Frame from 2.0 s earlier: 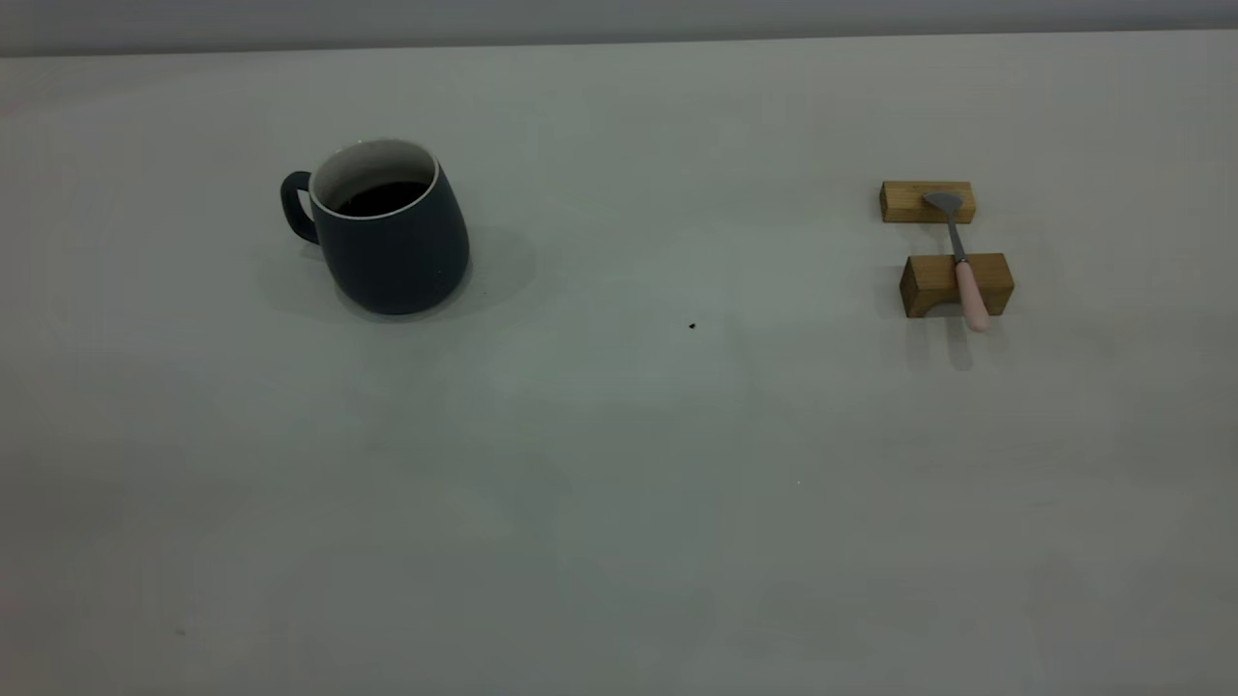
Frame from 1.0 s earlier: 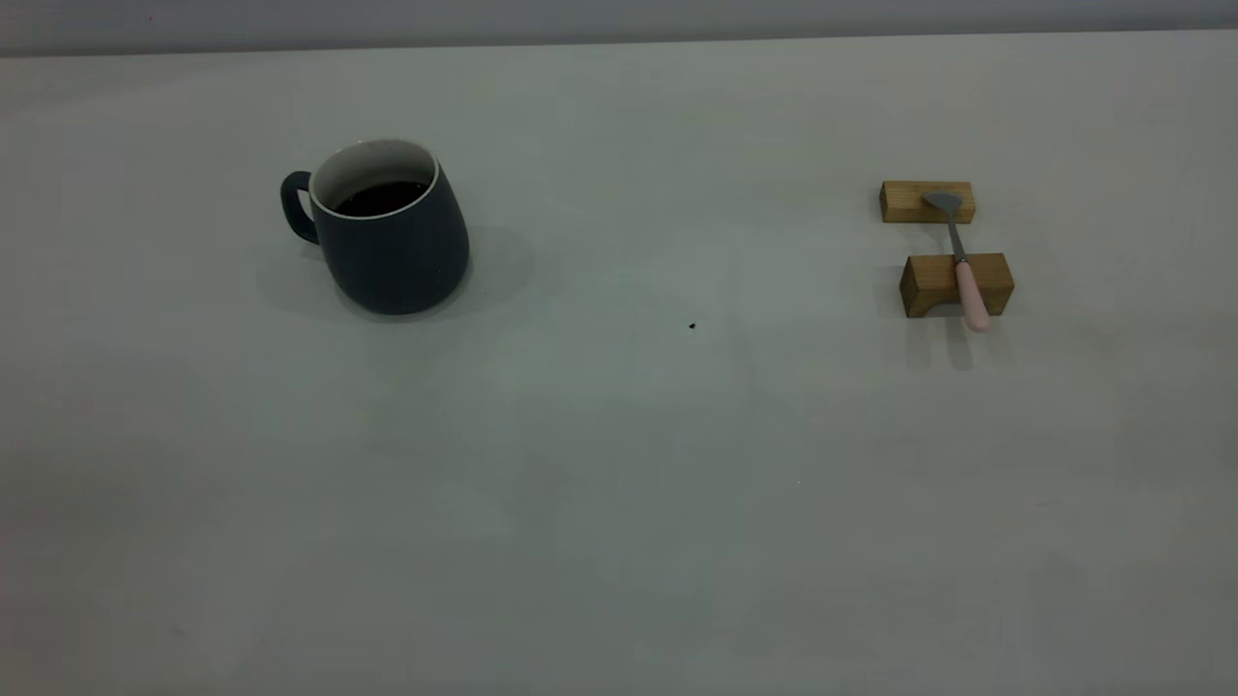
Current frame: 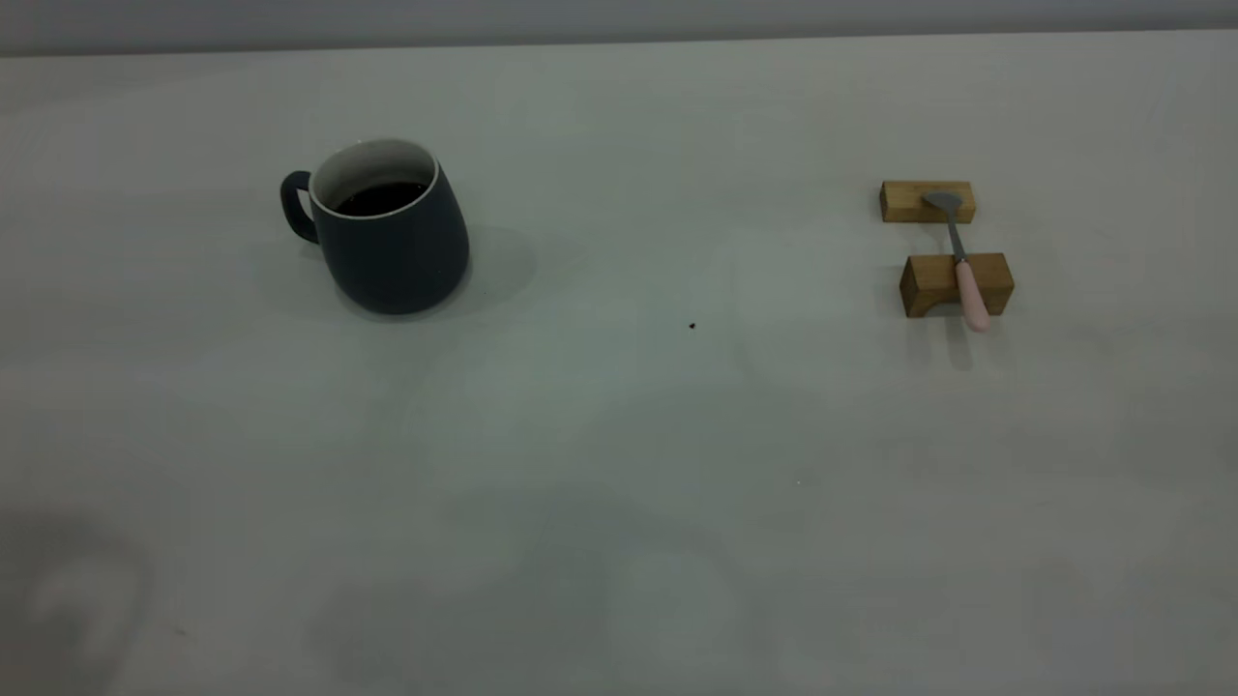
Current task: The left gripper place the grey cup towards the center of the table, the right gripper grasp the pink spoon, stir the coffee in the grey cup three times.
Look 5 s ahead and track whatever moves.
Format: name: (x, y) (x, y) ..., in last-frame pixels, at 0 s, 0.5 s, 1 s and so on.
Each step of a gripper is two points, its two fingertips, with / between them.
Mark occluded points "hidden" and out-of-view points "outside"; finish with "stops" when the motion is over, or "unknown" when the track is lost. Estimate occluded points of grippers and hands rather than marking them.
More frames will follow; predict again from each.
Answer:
grey cup of coffee: (383, 226) (383, 226) (383, 226) (391, 226) (456, 230) (535, 239) (602, 247) stops
robot's left gripper: outside outside/(3, 117) (229, 121)/(224, 176) (303, 161)/(286, 211) (401, 202)/(386, 251) (538, 221)/(528, 273) (496, 144)/(489, 196) outside outside outside outside

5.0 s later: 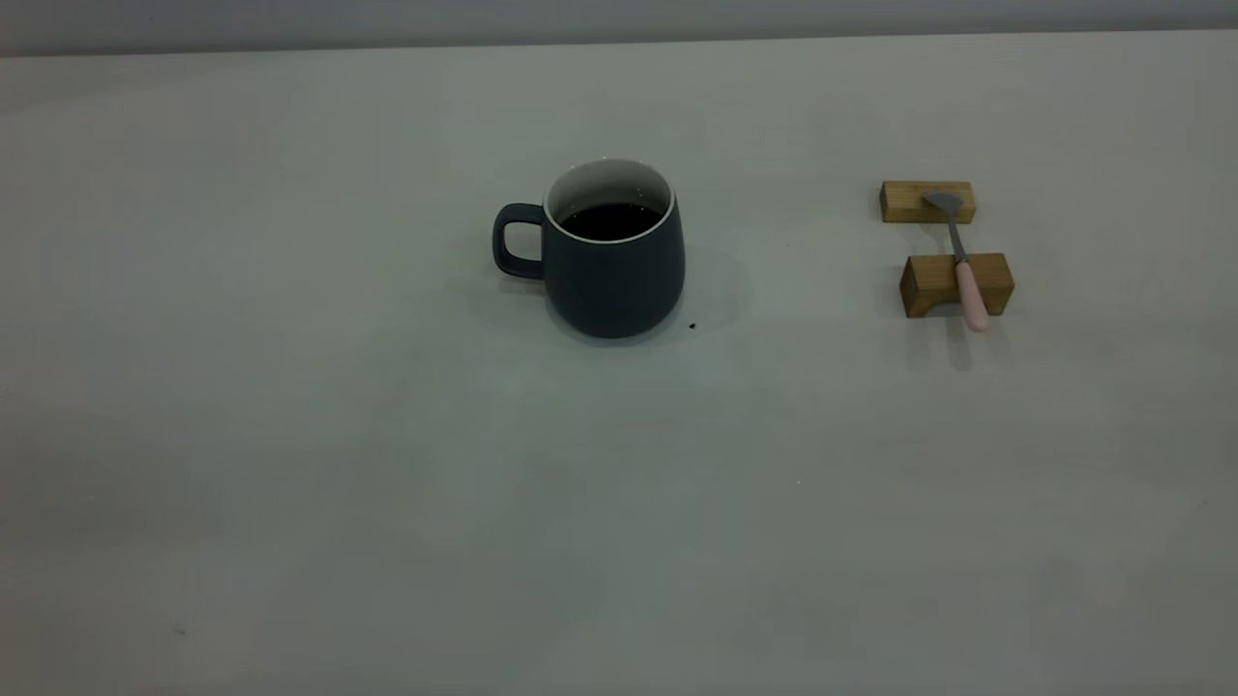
pink-handled spoon: (959, 261) (959, 261) (959, 261) (959, 261) (959, 261) (959, 261) (959, 261) (959, 261) (970, 235) (988, 189) (837, 79)
robot's right gripper: outside outside outside outside (1035, 104)/(1125, 124) (949, 241)/(1028, 253) (947, 295)/(1024, 300) (938, 321)/(1013, 328) (943, 326)/(999, 332) (979, 308)/(993, 309) (778, 125)/(791, 137)

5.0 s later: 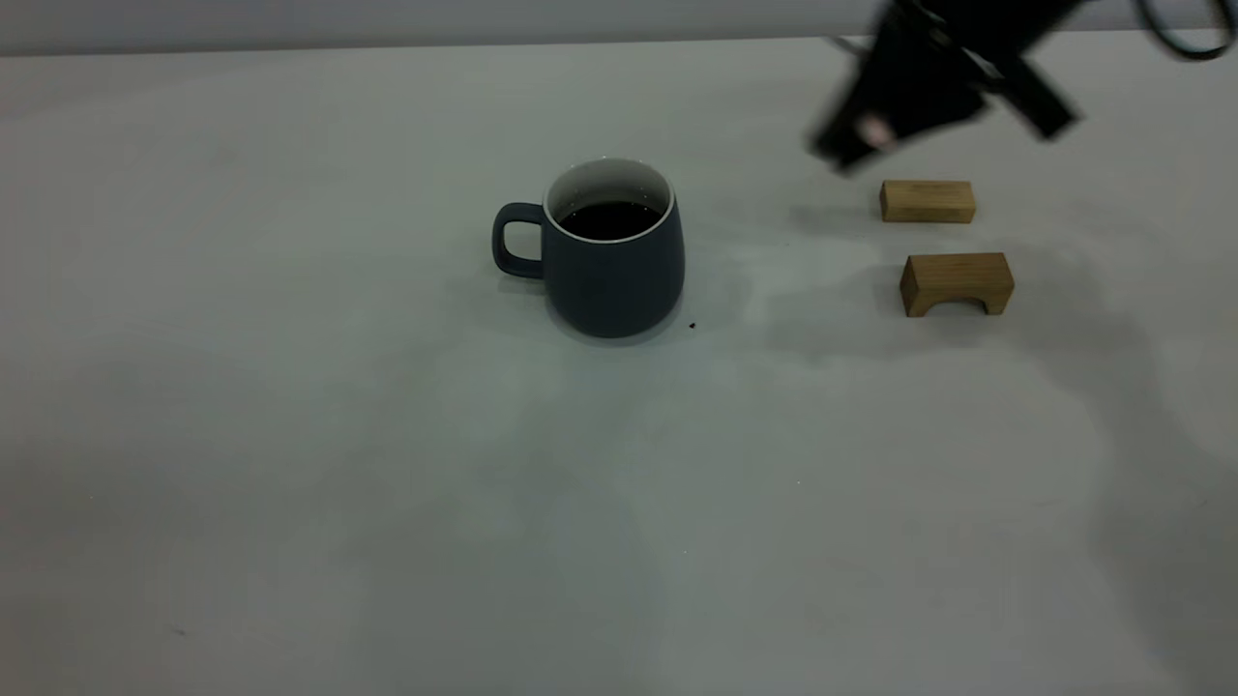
pink-handled spoon: (863, 89) (643, 12) (603, 41) (592, 124) (611, 169) (622, 171) (633, 182) (612, 182) (602, 168) (628, 186) (575, 175)
robot's right gripper: (810, 140)/(823, 152) outside outside (534, 77)/(532, 87) (540, 124)/(539, 134) (520, 110)/(519, 121) (587, 138)/(588, 149) (529, 141)/(530, 152) (533, 91)/(533, 103) (574, 163)/(576, 174) (502, 127)/(502, 140)

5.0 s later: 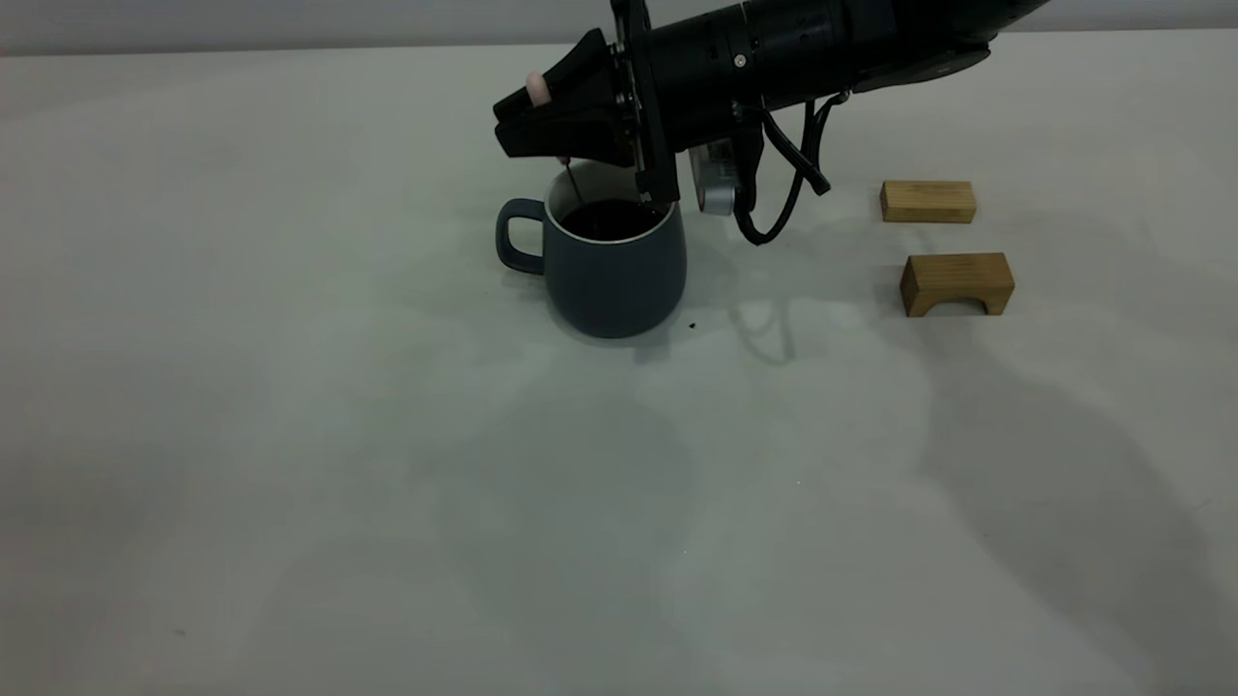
pink-handled spoon: (571, 174) (641, 191) (642, 201) (596, 232) stops
robot's right gripper: (504, 124)/(505, 137) (589, 144)/(592, 158) (585, 158)/(592, 181) (650, 202)/(739, 272) outside outside outside outside outside outside outside

